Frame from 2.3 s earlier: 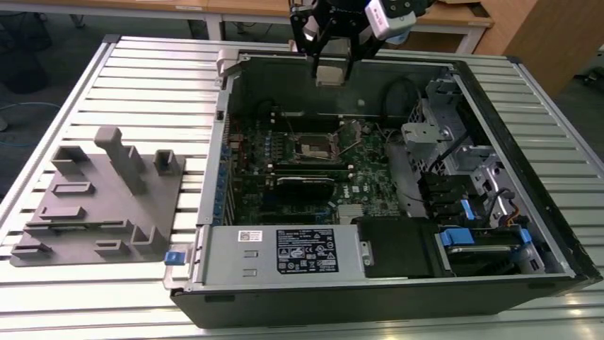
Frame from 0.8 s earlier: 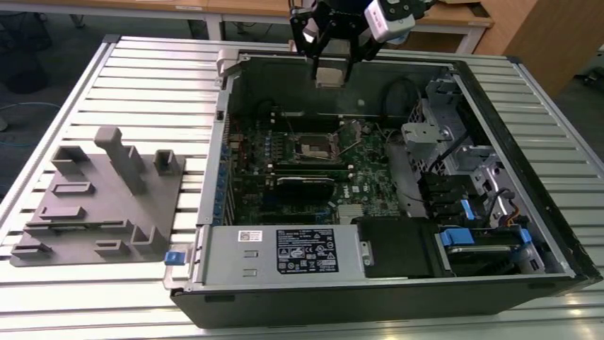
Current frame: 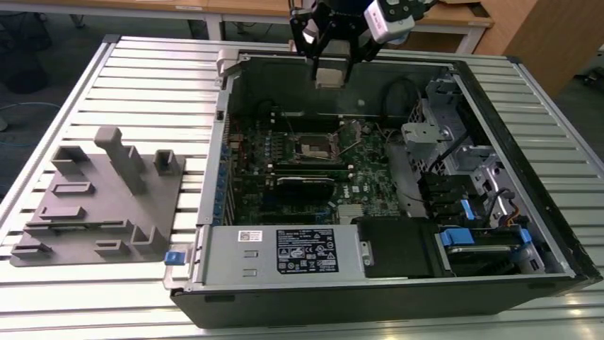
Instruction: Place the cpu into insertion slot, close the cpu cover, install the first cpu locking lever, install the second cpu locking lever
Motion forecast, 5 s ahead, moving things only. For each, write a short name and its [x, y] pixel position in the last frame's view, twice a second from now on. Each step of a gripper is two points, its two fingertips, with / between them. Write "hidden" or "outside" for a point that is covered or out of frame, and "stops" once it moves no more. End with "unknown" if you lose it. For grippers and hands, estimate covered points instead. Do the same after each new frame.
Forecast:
silver cpu chip: [329, 78] [329, 79] [329, 79] [329, 80] [329, 81] [328, 81] [328, 81] [328, 82] [328, 86] [327, 89] [327, 91]

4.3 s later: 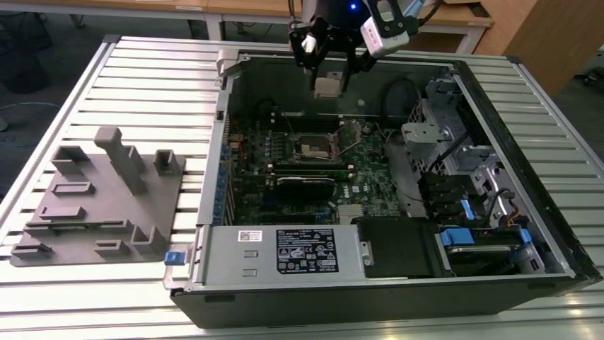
silver cpu chip: [327, 88] [327, 90] [327, 93] [327, 95] [326, 97] [326, 99] [326, 101] [325, 103] [325, 107] stops
gripper: [339, 98]/[314, 97] [339, 101]/[314, 100] [338, 102]/[313, 101] [338, 105]/[313, 104] [338, 106]/[313, 105] [338, 107]/[313, 105] [337, 109]/[313, 108] [336, 112]/[312, 111] [336, 115]/[312, 114] stops

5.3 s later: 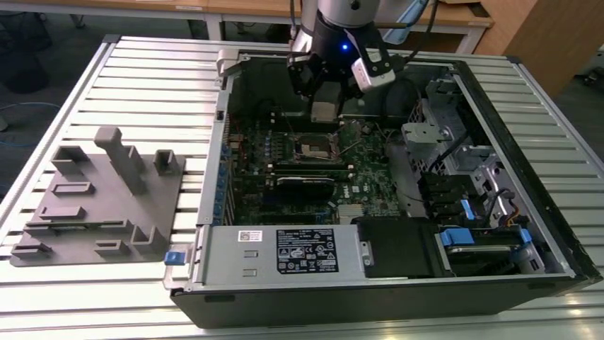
silver cpu chip: [324, 111] [322, 115] [321, 117] [320, 117] [318, 118] [317, 119] [317, 120] stops
gripper: [335, 119]/[311, 118] [334, 122]/[310, 121] [333, 123]/[310, 122] [331, 123]/[308, 123] [329, 124]/[306, 123] [329, 125]/[306, 124] [329, 125]/[306, 124] [328, 128]/[305, 128] stops

